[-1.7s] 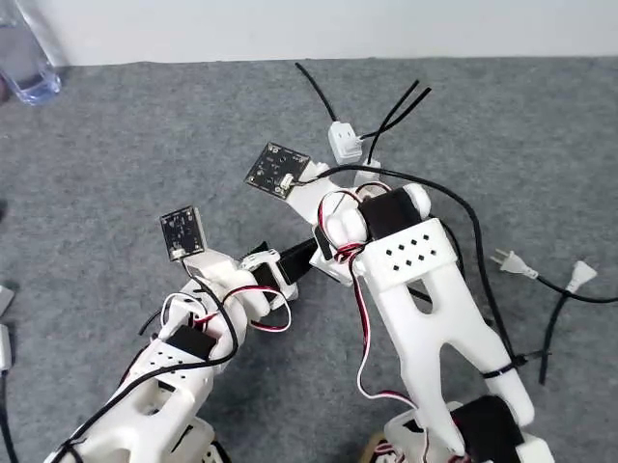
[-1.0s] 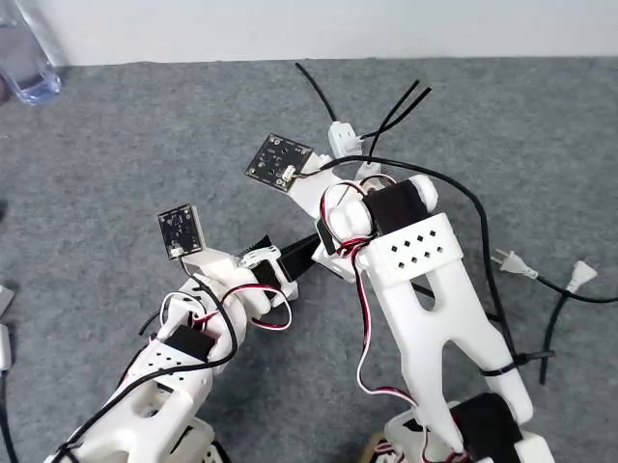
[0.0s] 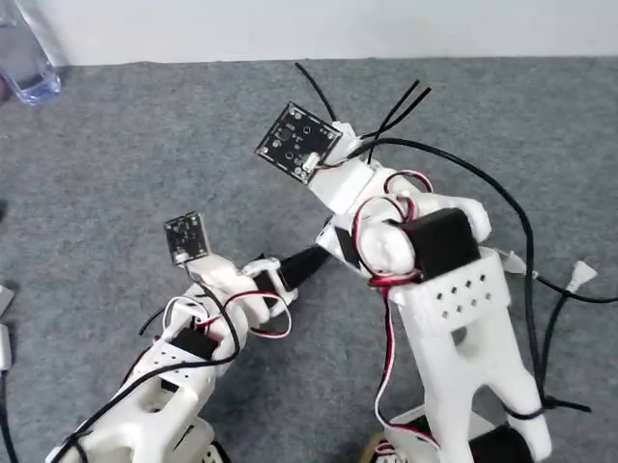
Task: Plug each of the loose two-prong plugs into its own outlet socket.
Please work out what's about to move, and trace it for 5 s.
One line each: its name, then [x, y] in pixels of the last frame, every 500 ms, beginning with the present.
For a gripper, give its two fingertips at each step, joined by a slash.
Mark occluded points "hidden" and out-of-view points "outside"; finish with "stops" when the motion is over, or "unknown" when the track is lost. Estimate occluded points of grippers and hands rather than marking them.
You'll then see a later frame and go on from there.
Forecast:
white two-prong plug with black cord: hidden [359, 302] [359, 302] [359, 302] [359, 302] [354, 307] [347, 310] hidden hidden hidden hidden
left gripper: [332, 245]/[264, 254] [335, 245]/[264, 254] [297, 232]/[223, 241] [273, 225]/[199, 236] stops
right gripper: [355, 281]/[375, 257] [378, 285]/[397, 261] [379, 307]/[399, 283] [369, 313]/[389, 289] [367, 306]/[385, 284] [358, 309]/[375, 286] [349, 311]/[367, 289] [347, 321]/[365, 299] [342, 328]/[361, 306] stops

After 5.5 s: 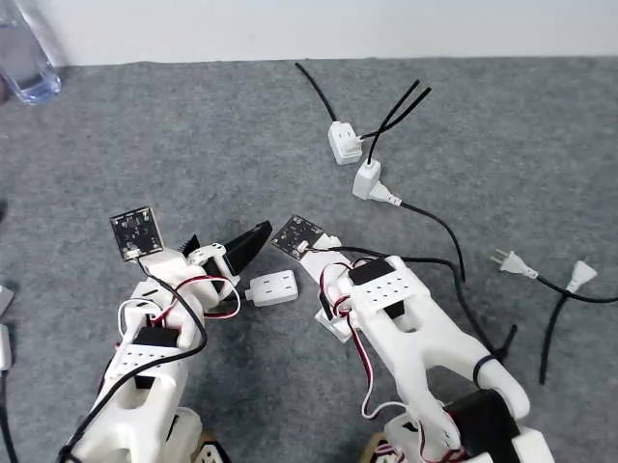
left gripper: [269, 224]/[195, 235] [269, 224]/[195, 235] [269, 224]/[195, 235] [269, 224]/[195, 235] [274, 228]/[200, 237] [297, 248]/[225, 247] [310, 257]/[237, 254] stops
right gripper: [342, 329]/[358, 309] [342, 330]/[357, 312] [339, 332]/[352, 317] [337, 334]/[349, 319] [338, 334]/[350, 319] [339, 329]/[351, 314] [328, 310]/[339, 295] [330, 297]/[342, 282] [337, 294]/[348, 280] stops

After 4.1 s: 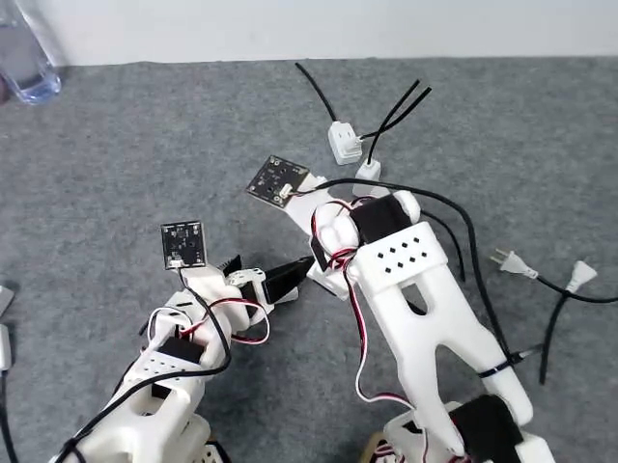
white two-prong plug with black cord: hidden hidden hidden hidden hidden [347, 284] [362, 286] [368, 292] stops
left gripper: [313, 258]/[239, 256] [312, 258]/[239, 255] [312, 257]/[238, 254] [311, 257]/[238, 254] [310, 257]/[236, 254] [308, 257]/[234, 254] [308, 257]/[234, 254] [302, 252]/[228, 251] [278, 234]/[203, 242] [273, 231]/[199, 240] [273, 231]/[199, 240]
right gripper: [338, 294]/[350, 280] [337, 293]/[349, 278] [337, 291]/[348, 276] [336, 289]/[348, 274] [359, 294]/[372, 274] [382, 299]/[397, 275] [439, 302]/[453, 276] [439, 317]/[451, 291] [386, 310]/[393, 282] [372, 314]/[376, 286] [367, 310]/[371, 283]

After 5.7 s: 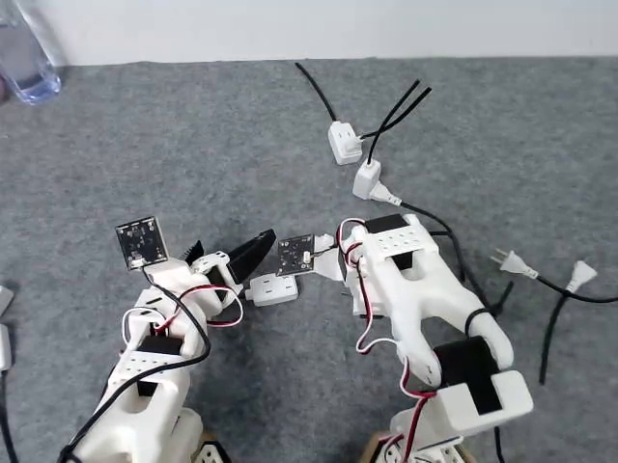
left gripper: [273, 231]/[199, 240] [273, 231]/[199, 240] [273, 231]/[199, 240] [292, 244]/[217, 244] [296, 245]/[221, 245] [296, 245]/[221, 245] [296, 245]/[221, 245] [302, 249]/[229, 246] [303, 249]/[233, 245] [304, 245]/[231, 242] [304, 243]/[230, 241]
right gripper: [363, 303]/[366, 281] [362, 301]/[365, 284] [360, 289]/[363, 272] [361, 288]/[364, 271] [342, 288]/[348, 272] [339, 285]/[345, 268] [333, 278]/[339, 262] [324, 278]/[330, 262] [322, 277]/[328, 261] [328, 279]/[334, 262] [331, 280]/[337, 263]

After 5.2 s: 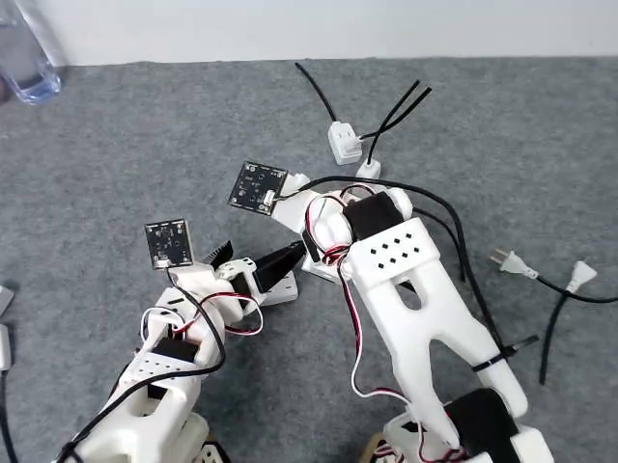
left gripper: [304, 243]/[230, 241] [303, 243]/[229, 241] [303, 243]/[228, 241] [305, 244]/[230, 241] [307, 248]/[233, 245] [295, 238]/[221, 239] [257, 231]/[183, 243] [206, 229]/[133, 254] [184, 227]/[113, 258] stops
right gripper: [331, 280]/[337, 263] [334, 282]/[340, 265] [335, 283]/[341, 266] [335, 283]/[341, 266] [335, 283]/[341, 267] [336, 284]/[341, 267] [331, 284]/[337, 268] [309, 279]/[311, 262] [291, 279]/[289, 261] [288, 284]/[284, 267] [289, 286]/[284, 269]

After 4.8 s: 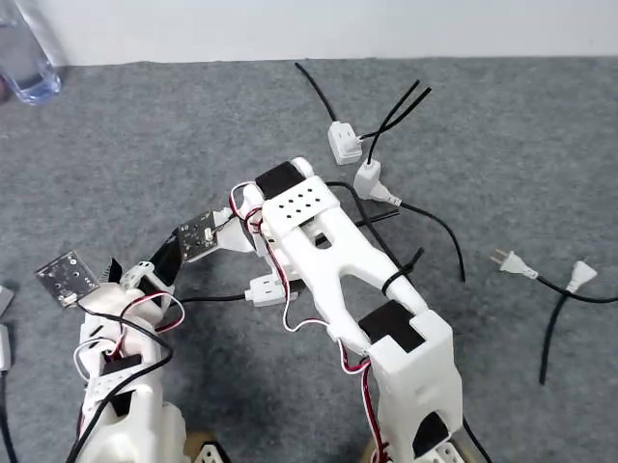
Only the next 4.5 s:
white outlet socket with black cord: [272, 288] [272, 288] [272, 288] [270, 289] [260, 291] [258, 291] [255, 292] stops
left gripper: [184, 227]/[113, 258] [184, 227]/[113, 258] [184, 227]/[113, 258] [184, 227]/[113, 258] [184, 227]/[113, 258] [184, 227]/[113, 258] [170, 221]/[101, 256] [156, 216]/[89, 255] [91, 210]/[31, 265] outside
right gripper: [289, 287]/[284, 270] [290, 284]/[285, 267] [291, 281]/[286, 263] [287, 283]/[282, 265] [273, 290]/[268, 273] [271, 290]/[267, 273] [263, 298]/[258, 281] [255, 306]/[250, 289] stops

